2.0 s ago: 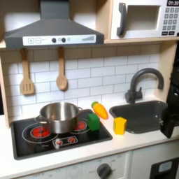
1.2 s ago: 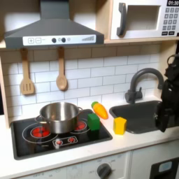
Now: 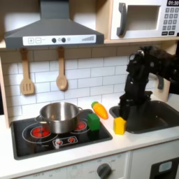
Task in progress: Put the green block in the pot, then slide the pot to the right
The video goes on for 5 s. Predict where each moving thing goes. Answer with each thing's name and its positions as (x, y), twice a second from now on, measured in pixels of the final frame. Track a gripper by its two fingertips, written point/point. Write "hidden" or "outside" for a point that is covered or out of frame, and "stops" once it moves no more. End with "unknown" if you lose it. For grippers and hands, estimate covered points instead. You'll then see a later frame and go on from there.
gripper: (124, 118)/(138, 114) (110, 112)/(123, 108) (99, 107)/(112, 104) (90, 106)/(103, 103) (88, 108)/(101, 105) (90, 109)/(103, 107) (89, 113)/(102, 111) (88, 116)/(101, 114) (86, 120)/(99, 117) (86, 123)/(98, 120) (85, 126)/(98, 123)

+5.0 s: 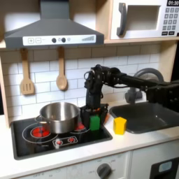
green block: (94, 122) (94, 122) (94, 123) (94, 116) (93, 103) (88, 91) (77, 87) (68, 92) (68, 97) (67, 100) (62, 107)
gripper: (85, 126)/(98, 123) (85, 127)/(97, 124) (87, 127)/(94, 126) (90, 127)/(96, 125) (88, 112)/(95, 110) (82, 95)/(89, 93) (69, 91)/(76, 89) (59, 95)/(66, 94) (60, 100)/(67, 99) (59, 103)/(66, 102) (58, 104)/(66, 103)

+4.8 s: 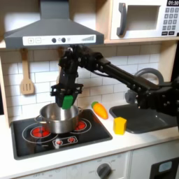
green block: (67, 102) (54, 114) (51, 117) (51, 117) (51, 117) (51, 117) (51, 118) (52, 118) (52, 118) (59, 117) (71, 118)
steel pot: (59, 117) (59, 117) (59, 117) (59, 117) (59, 117) (59, 117) (59, 117) (59, 117) (59, 117) (65, 117) (73, 117)
gripper: (59, 104)/(66, 103) (56, 104)/(69, 103) (57, 107)/(70, 105) (56, 109)/(70, 107) (54, 110)/(68, 109) (52, 112)/(66, 110) (52, 114)/(66, 112) (53, 117)/(66, 115) (57, 118)/(70, 116) (62, 118)/(76, 116) (70, 121)/(84, 119)

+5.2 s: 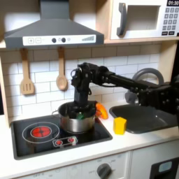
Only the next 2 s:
green block: (79, 118) (84, 119) (88, 119) stops
steel pot: (77, 117) (82, 117) (87, 117) (88, 117) (89, 117)
gripper: (73, 122)/(86, 120) (77, 123)/(90, 120) (83, 123)/(96, 121) (86, 123)/(99, 120) (87, 113)/(100, 111)

